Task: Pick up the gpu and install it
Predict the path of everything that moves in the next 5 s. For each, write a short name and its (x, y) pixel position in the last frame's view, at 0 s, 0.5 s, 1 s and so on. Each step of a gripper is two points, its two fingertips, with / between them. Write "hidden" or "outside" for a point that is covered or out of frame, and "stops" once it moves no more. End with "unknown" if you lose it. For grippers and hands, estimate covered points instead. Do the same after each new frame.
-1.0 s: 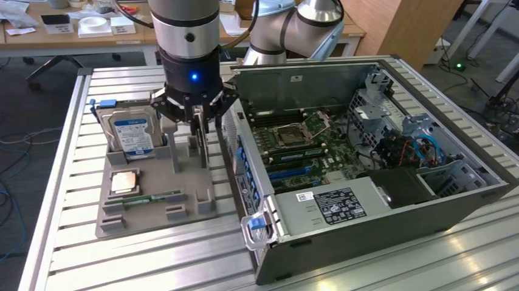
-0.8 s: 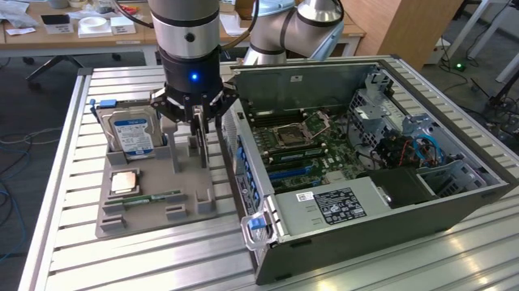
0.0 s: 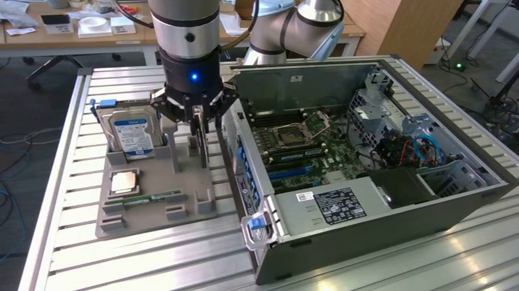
graphics card with metal bracket: (201, 137) (201, 134) (201, 131) (201, 128) (200, 125) (200, 121) (200, 116) (200, 109) (200, 103) (199, 96) (199, 90)
gripper: (206, 131)/(196, 133) (206, 130)/(196, 131) (206, 128)/(196, 129) (206, 125)/(196, 126) (205, 122)/(195, 123) (206, 119)/(195, 120) (205, 114)/(195, 115) (205, 106)/(194, 107) (205, 100)/(194, 101) (205, 94)/(193, 95) (204, 90)/(193, 91)

